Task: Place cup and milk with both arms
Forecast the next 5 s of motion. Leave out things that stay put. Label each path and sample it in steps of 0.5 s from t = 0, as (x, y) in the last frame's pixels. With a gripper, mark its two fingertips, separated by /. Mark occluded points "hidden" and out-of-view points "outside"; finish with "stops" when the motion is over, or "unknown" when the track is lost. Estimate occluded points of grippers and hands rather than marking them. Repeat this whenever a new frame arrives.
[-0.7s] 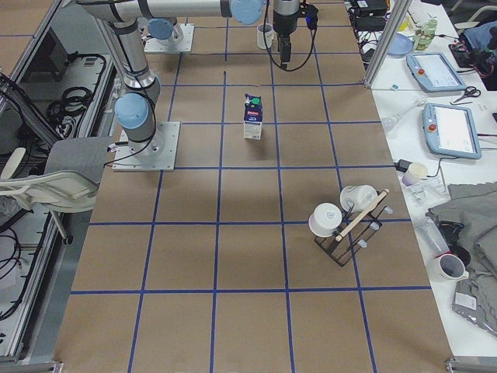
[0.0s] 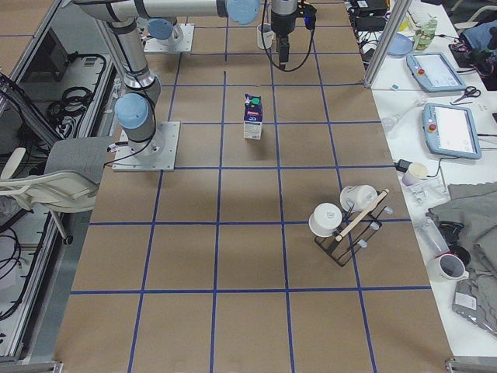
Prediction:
white cup: (265, 37) (265, 37) (265, 37) (265, 37) (265, 37) (265, 37) (265, 37) (266, 37) (267, 37) (269, 39) (274, 44)
left gripper: outside outside outside outside outside outside (266, 35)/(266, 30) (267, 35)/(267, 30) (269, 36)/(269, 31) (271, 37)/(271, 33) (275, 42)/(275, 38)

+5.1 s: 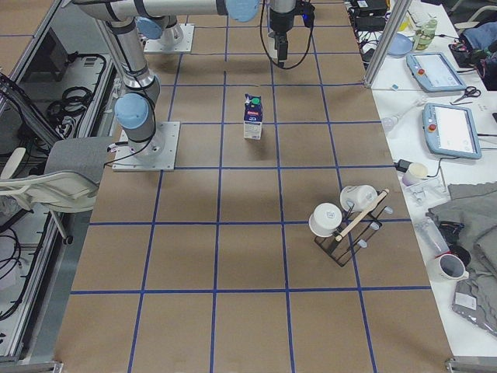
blue and white milk carton: (253, 117) (253, 117) (253, 117) (254, 117) (258, 116) (263, 115) (268, 111) (277, 96) (285, 82) stops
white cup: (275, 46) (279, 65) (282, 74) (283, 75) (283, 75) (283, 75) (283, 75) hidden hidden hidden hidden
right gripper: (281, 68)/(281, 61) (267, 86)/(268, 79) (258, 99)/(259, 91) (253, 106)/(253, 99) (257, 103)/(258, 97) (262, 100)/(262, 95) (267, 96)/(267, 92) (276, 81)/(276, 77) (285, 67)/(285, 63) stops
left gripper: (276, 44)/(276, 40) (281, 63)/(281, 59) (286, 68)/(286, 64) (292, 61)/(292, 56) outside outside outside outside outside outside outside

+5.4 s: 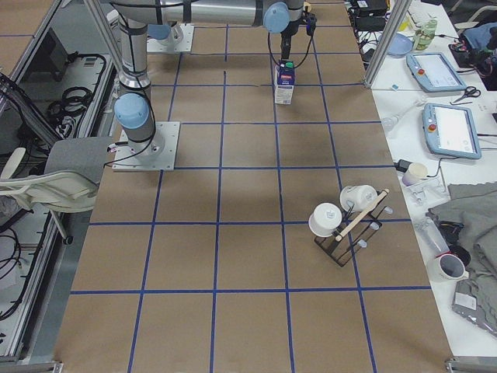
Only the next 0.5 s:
right gripper: (284, 65)/(284, 59) (272, 51)/(272, 46)

